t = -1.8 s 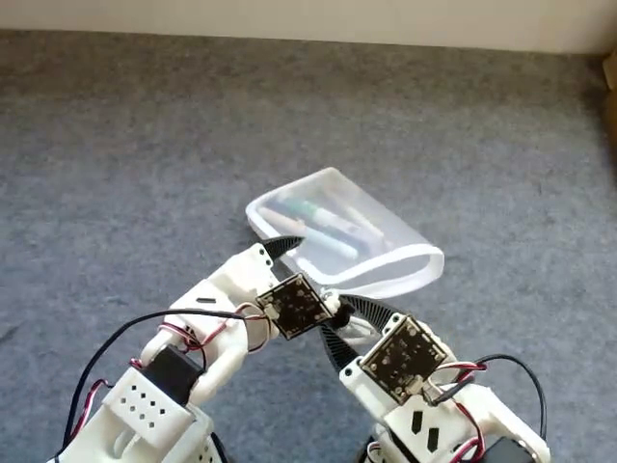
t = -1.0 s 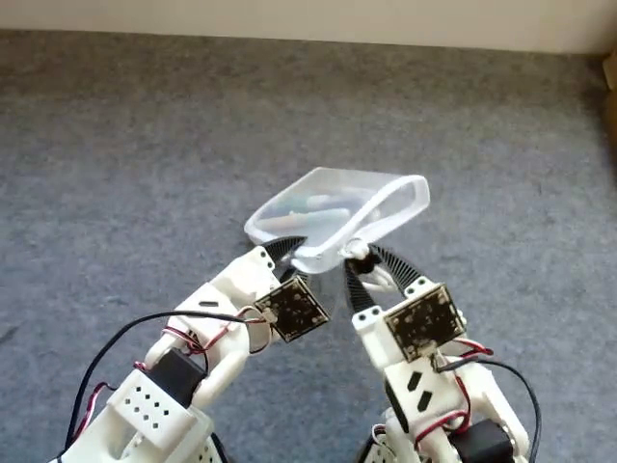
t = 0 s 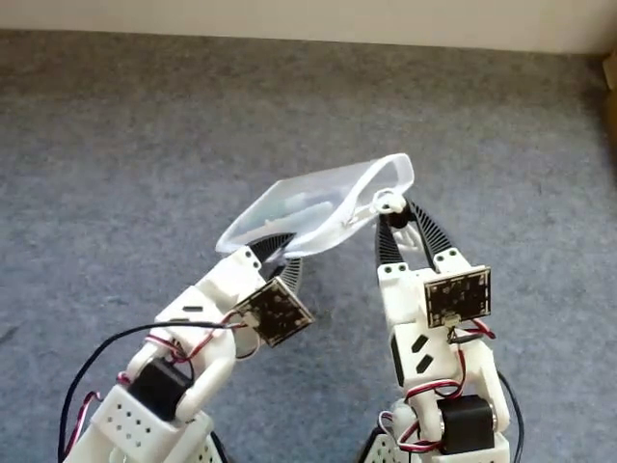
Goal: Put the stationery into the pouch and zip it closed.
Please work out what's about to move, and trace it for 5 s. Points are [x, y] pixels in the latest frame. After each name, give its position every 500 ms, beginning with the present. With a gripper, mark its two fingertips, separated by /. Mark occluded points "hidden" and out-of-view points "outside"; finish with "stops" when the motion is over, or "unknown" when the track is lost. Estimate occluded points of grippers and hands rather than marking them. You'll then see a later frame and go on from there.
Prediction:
translucent zipper pouch: [314, 207] [309, 214] [304, 220] [299, 225] [295, 227] [291, 227] [287, 228] [280, 232] [269, 244] [235, 249] [162, 237]
green and white glue stick: [281, 207] [275, 217] [270, 226] [266, 232] [260, 234] [255, 236] [252, 237] [251, 236] hidden hidden hidden
left gripper: [297, 232]/[299, 239] [289, 233]/[304, 252] [280, 234]/[309, 264] [287, 240]/[322, 271] [291, 240]/[319, 269] [291, 240]/[305, 257] [289, 240]/[296, 248] [278, 240]/[286, 247] [254, 246]/[267, 252] [208, 246]/[226, 248] [133, 232]/[150, 229]
right gripper: [384, 206]/[400, 198] [378, 211]/[394, 202] [371, 215]/[389, 207] [358, 225]/[375, 214] [351, 230]/[369, 218] [354, 226]/[372, 215] [365, 215]/[382, 205] [375, 203]/[392, 195] [374, 202]/[391, 194] [380, 201]/[395, 195] [393, 200]/[402, 197]

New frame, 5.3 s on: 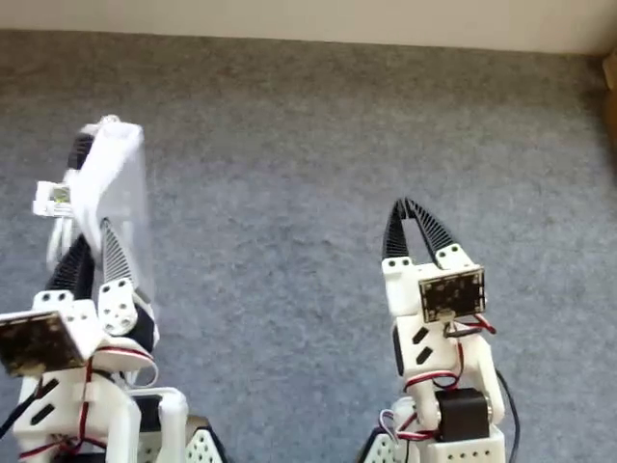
translucent zipper pouch: [118, 230] [146, 230] [174, 230] [246, 252] [287, 279] stops
left gripper: [89, 223]/[104, 218] [121, 218]/[136, 215] [153, 213]/[168, 212] [205, 220]/[262, 234] [220, 224]/[265, 239] [225, 222]/[239, 227] [233, 205]/[238, 206] [221, 195]/[226, 196] [204, 210]/[208, 210] [200, 233]/[204, 234] [199, 246]/[204, 246]
right gripper: [401, 199]/[407, 199] [402, 198]/[420, 195] [403, 198]/[432, 191] [403, 198]/[443, 187] [402, 199]/[436, 190] [400, 202]/[416, 198] [400, 202]/[406, 202] [400, 202]/[406, 202] [395, 211]/[401, 211] [390, 235]/[395, 234] [394, 262]/[399, 261]

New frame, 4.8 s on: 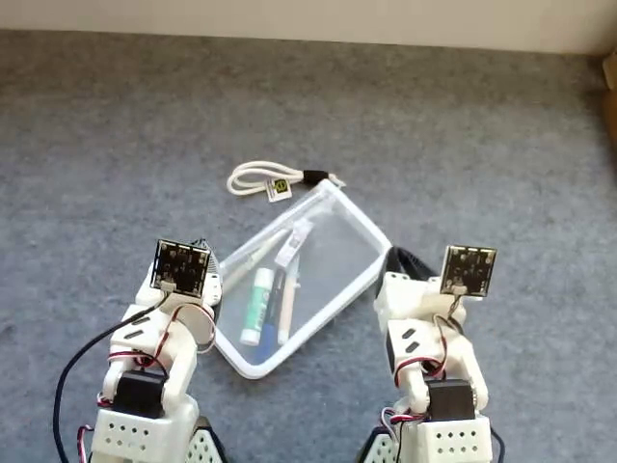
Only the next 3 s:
left gripper: [200, 240]/[204, 240] [198, 255]/[203, 255] [197, 269]/[202, 269] [190, 310]/[195, 310] [180, 315]/[185, 315] [167, 326]/[172, 326] [167, 326]/[172, 326]
right gripper: [392, 248]/[397, 247] [396, 282]/[401, 282] [400, 316]/[405, 316] [401, 326]/[406, 326] stops

